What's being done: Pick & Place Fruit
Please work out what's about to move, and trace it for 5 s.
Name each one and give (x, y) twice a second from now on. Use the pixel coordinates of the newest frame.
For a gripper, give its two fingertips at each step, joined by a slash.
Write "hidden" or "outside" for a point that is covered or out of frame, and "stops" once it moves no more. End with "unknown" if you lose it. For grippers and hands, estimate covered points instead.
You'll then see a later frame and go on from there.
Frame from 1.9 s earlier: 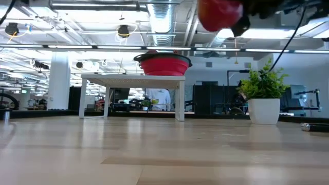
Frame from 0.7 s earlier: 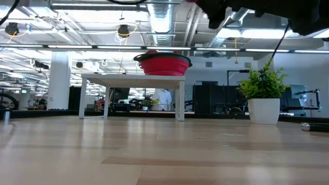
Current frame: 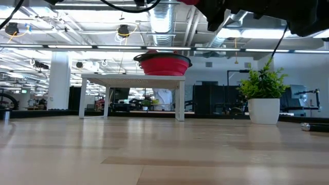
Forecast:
red apple: (189, 0) (189, 0) (188, 0) (185, 0) (185, 0) (167, 16) (160, 29) (154, 41) (150, 47) (151, 53) hidden
robot's left gripper: outside outside (176, 4)/outside (183, 4)/outside (183, 7)/outside (166, 28)/(170, 16) outside (148, 44)/(156, 40) (146, 52)/(155, 49) (145, 54)/(156, 51) (145, 44)/(156, 38)
robot's right gripper: outside outside outside outside outside outside outside/(181, 1) outside/(166, 9) outside/(168, 5) stops

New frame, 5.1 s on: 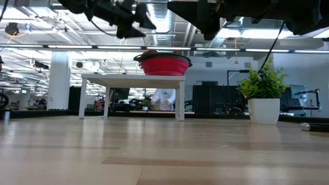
dark brown round fruit: hidden hidden hidden hidden hidden (301, 65) (220, 33) (178, 22) hidden hidden hidden
robot's left gripper: (147, 36)/(157, 30) (166, 0)/outside (174, 60)/(178, 48) (182, 67)/(190, 54) (183, 67)/(190, 54) (183, 66)/(191, 53) (183, 66)/(191, 51) (183, 64)/(191, 49) (183, 63)/(191, 46) stops
robot's right gripper: outside/(168, 6) outside/(204, 5) outside outside outside (311, 60)/(289, 66) (188, 25)/(188, 29) (163, 27)/(169, 31) (162, 51)/(168, 53) (166, 51)/(172, 53) (164, 50)/(171, 52)

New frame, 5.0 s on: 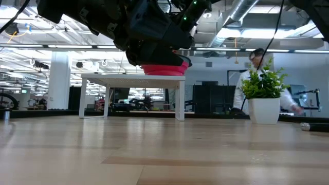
robot's left gripper: (183, 62)/(191, 46) (183, 62)/(191, 46) (183, 63)/(191, 46) (173, 76)/(180, 62) (178, 71)/(186, 55) stops
robot's right gripper: (164, 50)/(171, 52) (163, 49)/(170, 52) (164, 40)/(170, 42) (185, 29)/(184, 31) (312, 25)/(268, 44) outside/(316, 57) outside outside outside/(328, 107) outside outside

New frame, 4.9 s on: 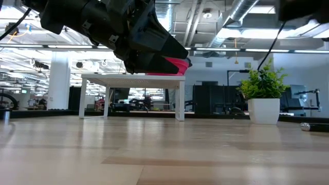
orange bread-like toy food: hidden hidden hidden hidden (261, 80) (232, 60) (203, 22) (190, 6) (189, 5) (184, 3) (171, 16)
robot's left gripper: (179, 71)/(188, 56) (178, 72)/(186, 58) (170, 83)/(177, 71) (170, 83)/(177, 70) (171, 82)/(178, 69) (173, 77)/(180, 62) outside (186, 4)/outside outside outside (170, 13)/(177, 12)
robot's right gripper: outside outside outside outside (287, 79)/(255, 78) (228, 44)/(221, 56) (204, 2)/(200, 17) outside/(189, 7) (188, 2)/(187, 18) (200, 67)/(199, 76) (191, 60)/(193, 71)

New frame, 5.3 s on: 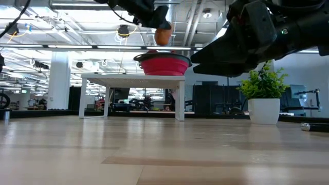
orange bread-like toy food: (163, 33) (163, 41) (162, 46) (165, 47) (166, 49) (166, 49) (166, 49) (166, 49) (166, 49) (166, 49) hidden
black utensil with metal end: (324, 127) (324, 127) (324, 127) (324, 127) (324, 127) (324, 127) (324, 127) (322, 128) (298, 118) (184, 110) (167, 88)
robot's left gripper: (163, 28)/(170, 28) (161, 39)/(168, 39) (160, 38)/(168, 39) (161, 35)/(170, 35) (159, 35)/(168, 36) outside (153, 18)/outside (128, 59)/(129, 40) (131, 50)/(132, 31) (144, 37)/(137, 23) (123, 70)/(115, 64)
robot's right gripper: (191, 60)/(193, 71) (191, 60)/(193, 72) (191, 60)/(194, 72) (191, 60)/(194, 72) (191, 61)/(194, 73) (218, 52)/(222, 58) (321, 42)/(303, 64) outside (287, 120)/(282, 119) (155, 104)/(156, 102) (139, 81)/(139, 79)

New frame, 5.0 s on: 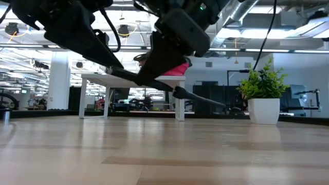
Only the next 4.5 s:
black utensil with metal end: (167, 88) (166, 89) (166, 89) (166, 89) (160, 94) (140, 110) (131, 56) (122, 19) (111, 24) (108, 54)
robot's left gripper: (123, 70)/(115, 64) (127, 74)/(124, 70) (130, 89)/(130, 89) (133, 85)/(133, 84) (131, 87)/(131, 86) (98, 114)/(98, 114) (98, 46)/(102, 43) (106, 23)/(110, 21) (104, 27)/(108, 24) (94, 56)/(99, 54)
robot's right gripper: (139, 81)/(139, 79) (140, 82)/(140, 80) (141, 85)/(141, 83) (141, 86)/(142, 83) (152, 95)/(154, 91) (211, 122)/(207, 107) (246, 112)/(251, 104) (215, 99)/(223, 93) (205, 91)/(213, 87) (204, 92)/(212, 88)

